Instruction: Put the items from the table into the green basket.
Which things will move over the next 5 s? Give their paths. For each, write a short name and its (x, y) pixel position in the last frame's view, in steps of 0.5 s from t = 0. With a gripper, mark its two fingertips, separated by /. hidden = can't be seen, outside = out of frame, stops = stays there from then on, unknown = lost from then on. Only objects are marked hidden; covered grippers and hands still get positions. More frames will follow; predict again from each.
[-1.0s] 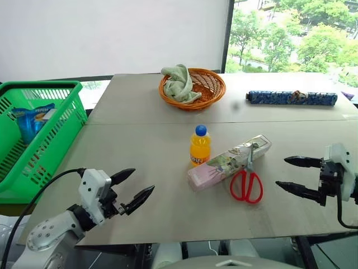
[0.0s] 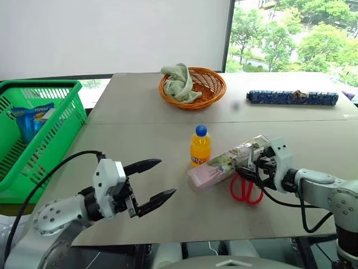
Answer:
red-handled scissors: (248, 176) (249, 176) (277, 169) (317, 147) (333, 142) (332, 145) (330, 148) (329, 148) (328, 148) hidden (336, 155)
orange drink bottle with blue cap: (200, 147) (200, 147) (200, 147) (199, 147) (199, 147) (198, 147) (196, 147) (196, 147) (194, 144) (158, 126) (34, 81)
long pink printed box: (229, 163) (229, 163) (229, 163) (228, 163) (228, 163) (227, 162) (225, 161) (225, 161) (224, 162) (222, 162) (230, 163)
left gripper: (162, 160)/(176, 189) (159, 160)/(175, 189) (164, 159)/(179, 187) (168, 155)/(183, 183) (169, 152)/(184, 180) (166, 147)/(183, 171) (162, 141)/(180, 159) (177, 143)/(193, 161) (185, 139)/(200, 154) (150, 125)/(168, 133) (22, 81)/(49, 81)
right gripper: (249, 160)/(235, 170) (247, 162)/(241, 166) (270, 155)/(265, 158) (314, 134)/(310, 137) (331, 128)/(326, 130) (309, 121)/(297, 134) (275, 115)/(265, 141) (256, 132)/(252, 165) (250, 137)/(246, 171) (231, 126)/(226, 160) (178, 94)/(170, 128)

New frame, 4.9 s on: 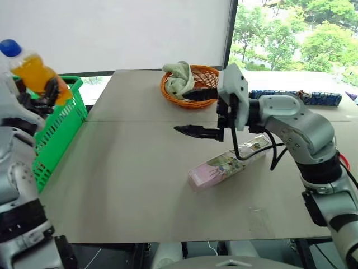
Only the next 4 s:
red-handled scissors: (336, 154) (337, 160) (324, 153) (311, 145) (304, 140) hidden (324, 150) (337, 165) (339, 164)
orange drink bottle with blue cap: (37, 73) (22, 109) hidden hidden hidden hidden hidden (28, 136) hidden
long pink printed box: (229, 163) (232, 164) (224, 163) (217, 162) (211, 163) (187, 152) (54, 74) (1, 126) (17, 124)
left gripper: (27, 78)/(55, 78) (3, 92)/(23, 89) (81, 116)/(99, 121) (160, 141)/(175, 152) (205, 156)/(218, 172) (181, 146)/(193, 156) (45, 82)/(65, 83) outside (1, 66)/(29, 54)
right gripper: (182, 95)/(173, 128) (164, 91)/(158, 128) (204, 110)/(197, 143) (243, 128)/(235, 159) (265, 140)/(256, 169) (253, 141)/(246, 171) (176, 81)/(165, 115) (158, 59)/(145, 96) (179, 63)/(164, 96)

